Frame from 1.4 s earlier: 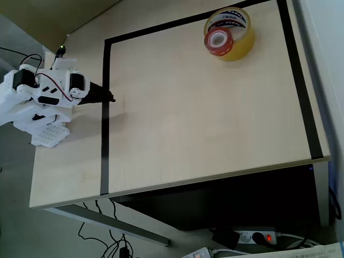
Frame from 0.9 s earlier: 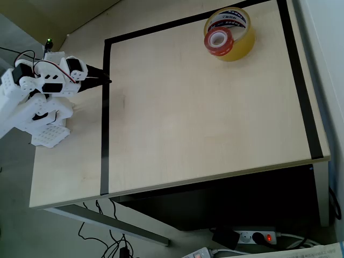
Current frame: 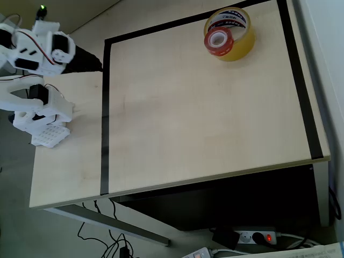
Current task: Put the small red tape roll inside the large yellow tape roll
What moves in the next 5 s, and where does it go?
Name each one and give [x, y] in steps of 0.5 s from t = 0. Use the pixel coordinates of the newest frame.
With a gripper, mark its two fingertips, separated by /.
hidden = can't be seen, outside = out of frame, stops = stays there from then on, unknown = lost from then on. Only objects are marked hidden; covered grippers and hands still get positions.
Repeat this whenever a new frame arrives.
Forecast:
small red tape roll: [219, 41] [219, 41] [219, 41] [219, 41] [220, 40] [221, 39] [230, 31] [230, 41] stops
gripper: [104, 68]/[104, 68] [129, 69]/[129, 69] [172, 92]/[172, 92] [198, 81]/[198, 81] [211, 64]/[211, 64] [215, 53]/[215, 53] [217, 43]/[217, 43] [211, 47]/[211, 47] [173, 88]/[173, 88] [125, 77]/[125, 77] [107, 105]/[107, 105]

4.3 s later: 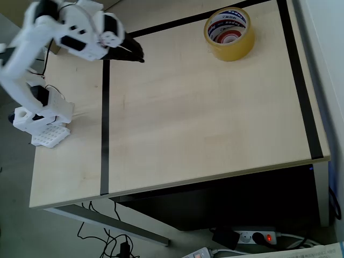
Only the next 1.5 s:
gripper: [144, 60]/[144, 59] [109, 98]/[109, 98] [110, 101]/[110, 101] unknown

